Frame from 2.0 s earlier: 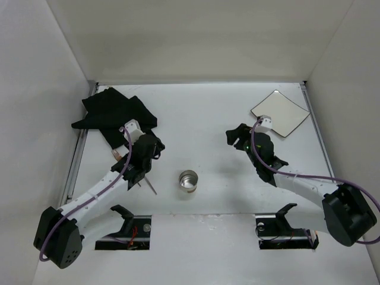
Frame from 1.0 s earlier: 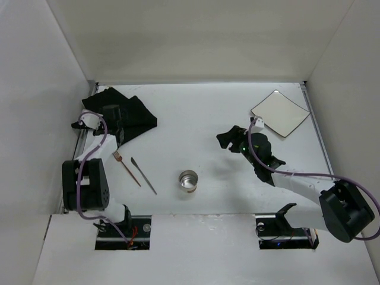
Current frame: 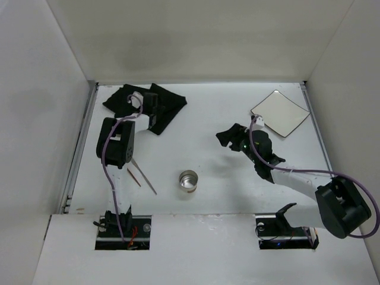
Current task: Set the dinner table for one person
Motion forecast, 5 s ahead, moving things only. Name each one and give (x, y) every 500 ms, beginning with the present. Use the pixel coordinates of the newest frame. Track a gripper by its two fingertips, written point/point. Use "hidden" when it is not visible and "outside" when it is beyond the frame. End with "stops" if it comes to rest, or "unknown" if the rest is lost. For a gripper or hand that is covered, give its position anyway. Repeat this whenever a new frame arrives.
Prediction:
black cloth placemat: (145, 107) (172, 115) (168, 115) (168, 115) (170, 116) (180, 118) (196, 119) (195, 122) (195, 122) (197, 126) (199, 131)
robot's left gripper: (162, 112)/(163, 110) (172, 129)/(176, 127) (160, 138)/(168, 133) (142, 150)/(149, 140) (148, 140)/(149, 137) (148, 140)/(149, 139) (150, 145)/(151, 144) (140, 145)/(146, 138) (138, 154)/(146, 146) (143, 150)/(144, 148) (144, 155)/(146, 153)
robot's right gripper: (217, 134)/(228, 136) (216, 131)/(229, 135) (198, 111)/(211, 116) (187, 112)/(197, 118) (188, 115)/(189, 116) (224, 116)/(224, 116) (235, 140)/(235, 140) (238, 139)/(249, 147) (235, 146)/(246, 152) (238, 148)/(239, 148) (244, 153)/(245, 154)

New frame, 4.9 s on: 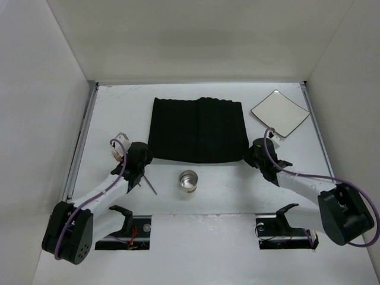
white square plate: (280, 113) (280, 113) (280, 113) (280, 113) (279, 109) (277, 106) (253, 92) (205, 109) (197, 116) (196, 126) (196, 128)
robot's left gripper: (144, 153)/(146, 152) (139, 155)/(146, 149) (161, 142)/(168, 137) (159, 146)/(166, 142) (158, 145)/(165, 140) (158, 145)/(165, 141) (158, 146)/(166, 141) (158, 143)/(165, 139) stops
robot's right gripper: (243, 153)/(244, 154) (246, 148)/(254, 154) (276, 130)/(281, 140) (285, 131)/(287, 140) (285, 127)/(285, 130) (284, 122)/(284, 122) (264, 111)/(264, 111) (217, 122)/(217, 122) (216, 128)/(216, 128) (215, 137)/(215, 137) (217, 134)/(218, 140)

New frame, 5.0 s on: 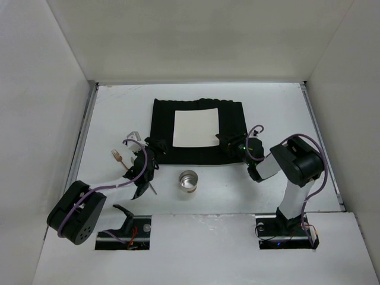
metal cup: (188, 181) (188, 181) (188, 181) (188, 181) (187, 180) (206, 129) (219, 108) (231, 100) (234, 106) stops
robot's left gripper: (156, 144)/(163, 140) (156, 146)/(163, 142) (173, 158)/(177, 158) (173, 177)/(180, 177) (178, 177)/(180, 177) (196, 123)/(198, 123) (213, 101)/(215, 101) (223, 98)/(225, 98) (225, 104)/(228, 104) (222, 105)/(231, 104) (194, 88)/(203, 86)
robot's right gripper: (217, 134)/(218, 140) (230, 128)/(234, 134) (247, 130)/(248, 130) (248, 130)/(253, 133) (246, 130)/(252, 134) (252, 131)/(257, 135) (253, 132)/(258, 136) (250, 133)/(256, 137) stops

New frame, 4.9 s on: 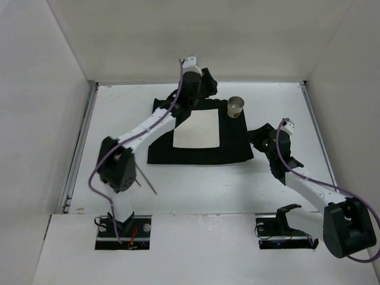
silver knife: (144, 176) (144, 176) (144, 176) (144, 175) (144, 173) hidden (228, 134) stops
robot's left gripper: (206, 86)/(216, 84) (151, 154)/(154, 153) (142, 178)/(148, 176) (146, 182)/(150, 180) (148, 180)/(150, 179) (159, 159)/(161, 158) (226, 137)/(228, 137) stops

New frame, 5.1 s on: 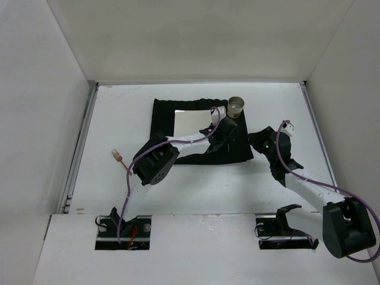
copper fork: (126, 168) (126, 168) (126, 168) (126, 168) (130, 162) (165, 133) (164, 133) stops
robot's left gripper: (225, 137)/(230, 137) (185, 131)/(192, 129) (123, 173)/(129, 168) (127, 172)/(131, 169) (130, 163)/(132, 161) (162, 133)/(164, 133) (161, 134)/(163, 135) (162, 134)/(164, 134) (159, 131)/(167, 132) (138, 130)/(148, 125) (115, 158)/(121, 150)

